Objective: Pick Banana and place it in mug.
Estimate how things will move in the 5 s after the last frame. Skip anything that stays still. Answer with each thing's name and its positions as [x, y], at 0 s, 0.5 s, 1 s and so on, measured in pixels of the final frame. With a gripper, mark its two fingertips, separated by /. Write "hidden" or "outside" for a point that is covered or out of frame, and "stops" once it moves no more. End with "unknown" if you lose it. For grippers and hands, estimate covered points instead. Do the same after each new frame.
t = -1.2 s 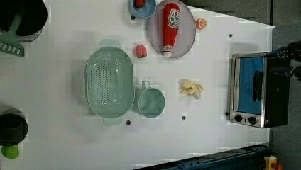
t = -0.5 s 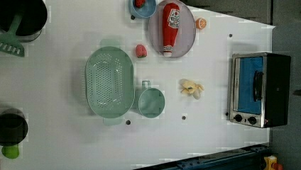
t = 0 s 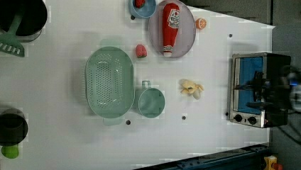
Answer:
peeled plush banana: [191, 88] [191, 88] [191, 88] [191, 89] [192, 88] [201, 84] [228, 88] [241, 91] [217, 100] [174, 111] [158, 104]
black robot gripper: [235, 88]/[246, 105] [207, 98]/[221, 109] [198, 90]/[212, 97] [186, 91]/[198, 95] [186, 91]/[194, 94] [196, 86]/[203, 89] [221, 91]/[228, 93] [235, 95]/[240, 97] [212, 103]/[217, 106] [169, 114]/[175, 117] [155, 106]/[161, 109]

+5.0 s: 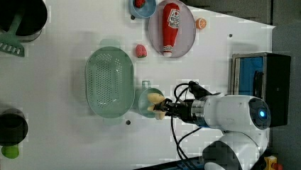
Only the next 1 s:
black robot gripper: [154, 107]/[160, 109] [158, 102]/[171, 110] [161, 98]/[180, 111]

